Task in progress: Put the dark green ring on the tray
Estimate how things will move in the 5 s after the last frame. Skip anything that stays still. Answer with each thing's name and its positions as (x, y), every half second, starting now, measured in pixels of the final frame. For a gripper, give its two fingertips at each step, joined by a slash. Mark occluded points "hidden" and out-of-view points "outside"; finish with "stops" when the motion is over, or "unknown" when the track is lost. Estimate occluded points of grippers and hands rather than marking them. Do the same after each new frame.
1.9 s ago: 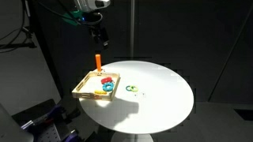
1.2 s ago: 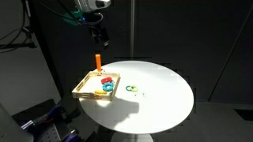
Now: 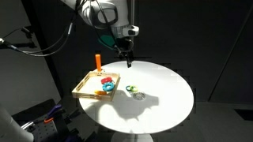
gripper: (129, 67)/(121, 62) (132, 74)/(125, 68) (132, 75)/(125, 69) (135, 84)/(128, 77) (139, 88)/(132, 81) (141, 93)/(135, 86) (143, 94)/(137, 87) (143, 94)/(137, 87) (143, 94)/(136, 87) (142, 94)/(135, 87) (140, 95)/(135, 89)

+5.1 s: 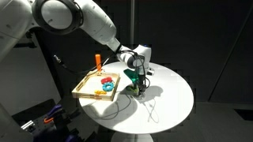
gripper: (140, 95)/(135, 89) (139, 94)/(136, 91) (140, 90)/(138, 87) (137, 82)/(134, 79) (134, 77)/(131, 74) (134, 83)/(128, 77) (131, 87)/(125, 82) (131, 88)/(126, 83) (133, 90)/(128, 84) (133, 89)/(129, 85) (134, 89)/(130, 85)

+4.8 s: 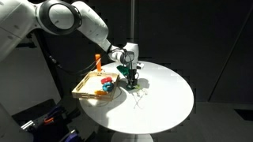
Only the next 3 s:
dark green ring: (130, 87) (130, 83) (129, 78) (122, 73) (116, 72) (112, 77) (110, 80)
gripper: (133, 89)/(130, 85) (134, 86)/(131, 83) (133, 80)/(130, 76) (126, 75)/(122, 71) (117, 73)/(113, 69) (111, 74)/(107, 69) (111, 73)/(104, 67)

